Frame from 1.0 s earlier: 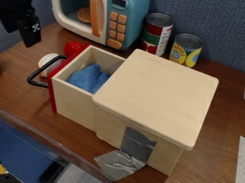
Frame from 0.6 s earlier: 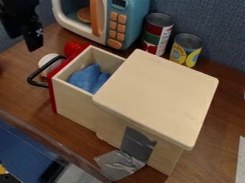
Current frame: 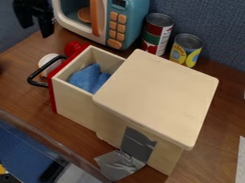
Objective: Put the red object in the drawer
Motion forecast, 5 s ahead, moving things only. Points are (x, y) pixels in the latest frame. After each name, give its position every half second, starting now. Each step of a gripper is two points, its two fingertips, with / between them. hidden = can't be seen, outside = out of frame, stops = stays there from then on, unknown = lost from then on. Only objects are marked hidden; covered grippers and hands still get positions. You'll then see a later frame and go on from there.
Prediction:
red toy strawberry: (73, 50) (72, 50) (71, 49) (69, 48) (66, 48) (62, 42) (53, 23) (61, 34) (80, 47) (98, 53) (88, 62)
black robot gripper: (28, 26)/(48, 36) (41, 31)/(61, 38) (49, 37)/(69, 45) (56, 44)/(77, 51) (56, 49)/(76, 56) (53, 44)/(72, 51) (44, 26)/(65, 33) (52, 35)/(75, 45) (71, 48)/(95, 59) (87, 54)/(112, 65) (78, 61)/(101, 72)

